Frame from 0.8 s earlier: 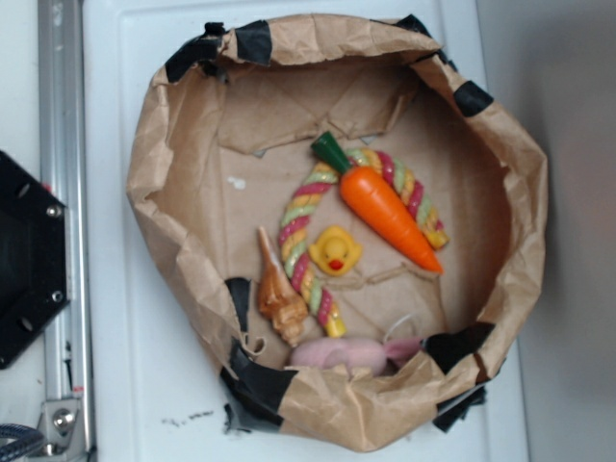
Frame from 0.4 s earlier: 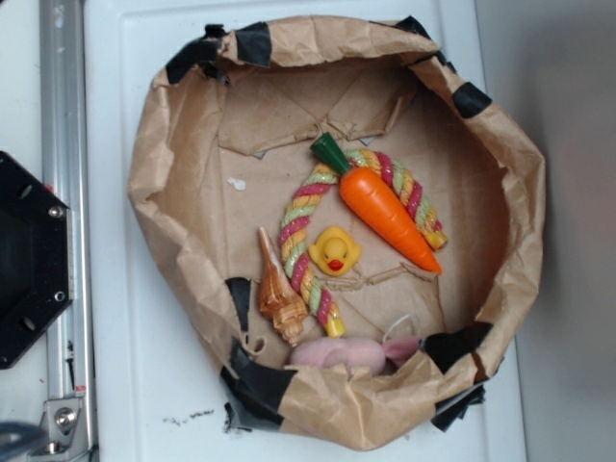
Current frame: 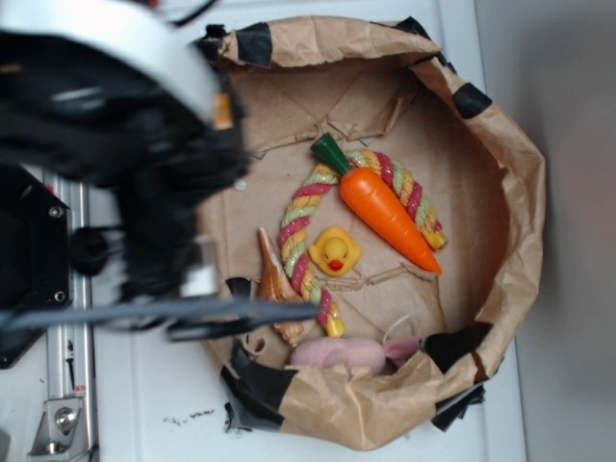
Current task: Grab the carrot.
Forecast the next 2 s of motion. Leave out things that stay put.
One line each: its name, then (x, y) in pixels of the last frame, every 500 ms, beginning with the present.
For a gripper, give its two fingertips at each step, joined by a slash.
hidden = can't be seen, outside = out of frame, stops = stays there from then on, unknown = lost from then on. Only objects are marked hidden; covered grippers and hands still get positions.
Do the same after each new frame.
orange toy carrot: (382, 209) (382, 209) (375, 208) (356, 207) (337, 205)
multicolored twisted rope: (348, 225) (348, 225) (341, 226) (324, 227) (306, 228)
yellow rubber duck: (335, 251) (335, 251) (329, 249) (314, 244) (299, 239)
brown spiral seashell: (280, 294) (280, 294) (278, 295) (271, 299) (265, 303)
black robot gripper: (200, 269)/(225, 114) (283, 239)/(300, 120) (334, 225)/(346, 131) (335, 235)/(350, 150) (337, 245)/(354, 168)

